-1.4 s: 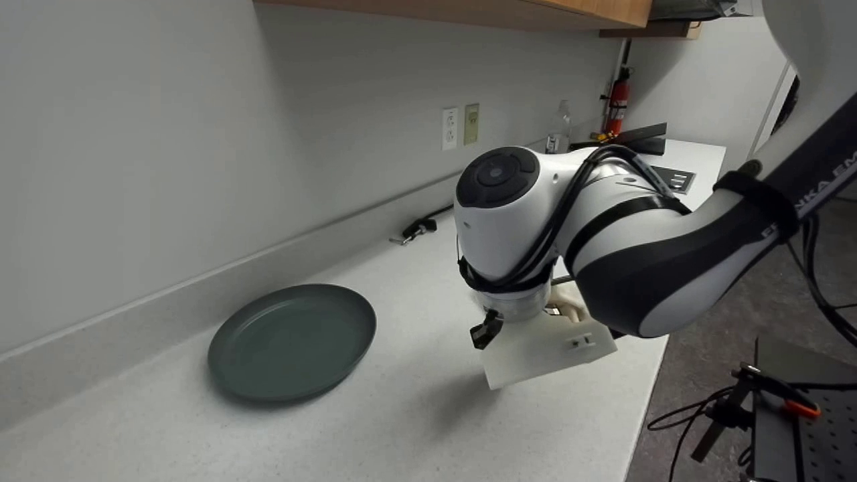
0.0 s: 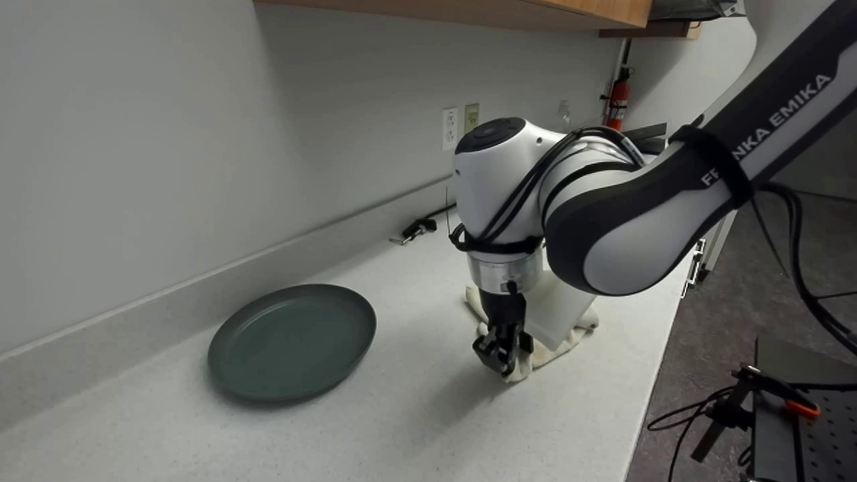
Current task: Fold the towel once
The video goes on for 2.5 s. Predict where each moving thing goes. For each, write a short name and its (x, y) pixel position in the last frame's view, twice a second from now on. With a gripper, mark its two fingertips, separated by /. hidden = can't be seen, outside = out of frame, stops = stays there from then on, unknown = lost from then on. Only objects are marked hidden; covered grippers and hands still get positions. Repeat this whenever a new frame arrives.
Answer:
gripper: (525, 349)/(508, 371) (529, 319)/(497, 356) (542, 285)/(507, 315) (578, 250)/(539, 273) (605, 235)/(563, 252) (617, 229)/(578, 245)

